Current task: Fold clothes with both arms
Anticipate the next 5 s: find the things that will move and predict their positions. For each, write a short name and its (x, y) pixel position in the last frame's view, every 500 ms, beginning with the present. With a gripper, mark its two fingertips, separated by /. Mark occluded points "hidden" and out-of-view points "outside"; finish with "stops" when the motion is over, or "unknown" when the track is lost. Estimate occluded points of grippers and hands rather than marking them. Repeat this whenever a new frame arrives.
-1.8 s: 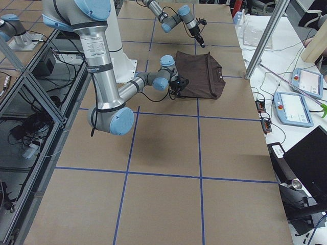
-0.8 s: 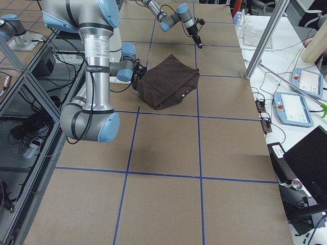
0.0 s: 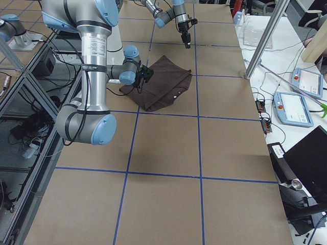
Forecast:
dark brown shirt: (157, 84) (157, 84) (157, 84) (158, 84) (159, 84) (166, 81) (177, 77) (188, 73) stops
robot's left gripper: (187, 49)/(189, 49) (169, 54)/(172, 55) (163, 55)/(165, 57) (160, 57)/(162, 58) (162, 58)/(162, 58) (169, 54)/(169, 54) (196, 52)/(196, 52) (217, 53)/(217, 54) (208, 44)/(210, 45) (206, 41)/(208, 41) (206, 41)/(208, 41)
robot's right gripper: (145, 80)/(140, 87) (173, 80)/(166, 91) (179, 82)/(172, 93) (180, 83)/(173, 94) (182, 84)/(174, 94) (182, 83)/(175, 94) (183, 77)/(176, 88) (183, 71)/(177, 82) (188, 69)/(182, 77) (180, 70)/(176, 77) (171, 70)/(169, 76)

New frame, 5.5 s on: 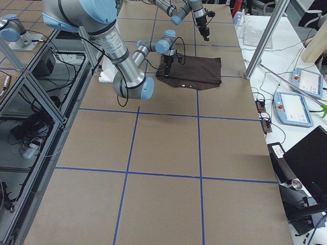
robot's right gripper: (168, 73)/(166, 79) (165, 80)/(163, 85) (161, 84)/(160, 90) (165, 74)/(164, 81) (170, 73)/(169, 79) (173, 80)/(172, 86) (171, 77)/(169, 84) (171, 69)/(165, 76) (165, 68)/(157, 74) (163, 71)/(156, 76) (164, 72)/(157, 77)

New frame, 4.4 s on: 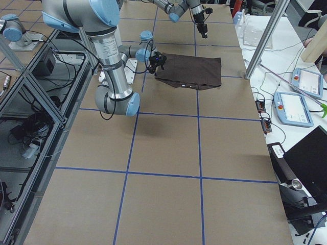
robot's left gripper: (204, 38)/(206, 38) (203, 38)/(206, 38) (203, 38)/(205, 38) (203, 38)/(205, 39) (203, 38)/(205, 38) (203, 38)/(205, 38) (203, 38)/(205, 38) (203, 38)/(205, 38) (199, 40)/(202, 40) (177, 50)/(179, 50) (160, 57)/(162, 57)
robot's right gripper: (163, 70)/(156, 76) (163, 72)/(157, 77) (165, 72)/(158, 77) (164, 73)/(157, 78) (163, 74)/(157, 79) (162, 75)/(157, 79) (160, 76)/(158, 78) (160, 75)/(160, 75) (160, 71)/(160, 71) (157, 73)/(157, 74) (157, 75)/(156, 75)

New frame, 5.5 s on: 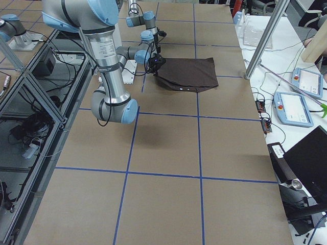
robot's left gripper: (156, 57)/(158, 58) (154, 57)/(157, 59) (152, 59)/(154, 60) (152, 60)/(152, 60) (153, 58)/(153, 58) (155, 57)/(157, 58) (156, 57)/(158, 58) (155, 58)/(156, 59) (156, 58)/(156, 58) (155, 56)/(155, 56) (150, 52)/(150, 52)

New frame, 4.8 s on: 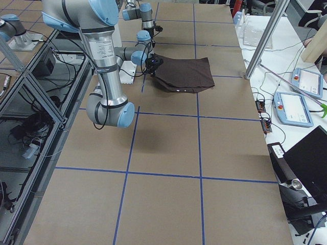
dark brown shirt: (182, 75) (183, 74) (184, 74) (185, 74) (187, 75) (188, 75) stops
robot's left gripper: (152, 54)/(152, 54) (147, 50)/(147, 50) (162, 48)/(162, 48) (180, 48)/(180, 48) (188, 49)/(188, 49) (196, 51)/(196, 51) (202, 50)/(204, 51) (204, 41)/(208, 44) (206, 26)/(206, 29) (212, 0)/(209, 5) outside
robot's right gripper: (154, 75)/(153, 76) (149, 71)/(148, 71) (167, 70)/(167, 70) (186, 71)/(186, 71) (194, 75)/(194, 75) (198, 77)/(197, 78) (206, 76)/(203, 79) (217, 73)/(209, 82) (221, 86)/(215, 97) (226, 115)/(226, 130) (216, 128)/(218, 144)

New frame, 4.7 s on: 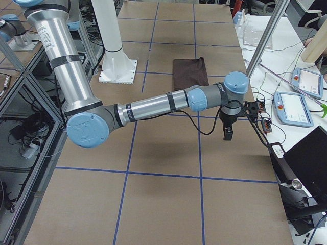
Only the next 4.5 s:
robot's right gripper: (224, 123)/(226, 139) (213, 129)/(215, 145) (206, 133)/(208, 150) (203, 135)/(205, 152) (202, 136)/(203, 153) (202, 137)/(203, 153) (202, 136)/(203, 152) (201, 135)/(203, 151) (197, 139)/(197, 156) (196, 139)/(197, 156)

